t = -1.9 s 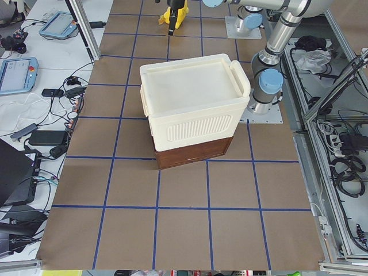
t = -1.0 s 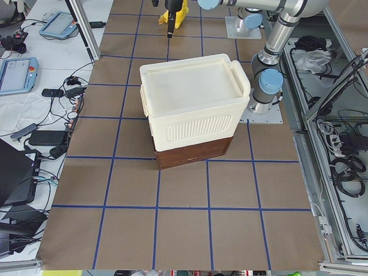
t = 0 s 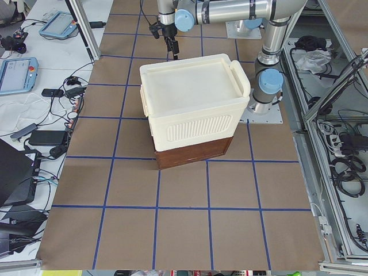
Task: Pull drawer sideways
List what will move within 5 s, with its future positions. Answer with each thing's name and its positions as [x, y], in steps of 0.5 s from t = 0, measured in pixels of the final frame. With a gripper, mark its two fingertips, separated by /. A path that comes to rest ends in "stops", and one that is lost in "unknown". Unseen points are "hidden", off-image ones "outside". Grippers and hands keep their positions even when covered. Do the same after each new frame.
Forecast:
black robot gripper: [175, 60]/[177, 57] [175, 69]/[175, 66] [174, 78]/[174, 75] [174, 86]/[174, 83] [174, 92]/[174, 89] [174, 95]/[174, 92] [174, 97]/[174, 93] stops

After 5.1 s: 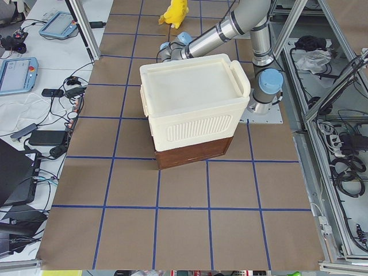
black robot gripper: [174, 98]/[174, 95] [174, 98]/[174, 96] [174, 98]/[174, 96] [174, 98]/[174, 96] [174, 98]/[174, 96] [174, 97]/[174, 96] [174, 97]/[174, 95] [174, 96]/[174, 94] [173, 94]/[173, 92] [172, 92]/[172, 90] [171, 89]/[171, 88]

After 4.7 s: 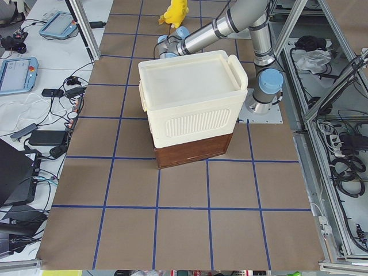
black robot gripper: [171, 91]/[171, 90] [170, 88]/[170, 87] [170, 86]/[170, 84] [169, 83]/[169, 82] [169, 81]/[169, 80] [169, 80]/[169, 77] [168, 79]/[168, 75] [168, 65]/[168, 62] [169, 53]/[170, 51] [173, 46]/[174, 43] [177, 38]/[178, 36]

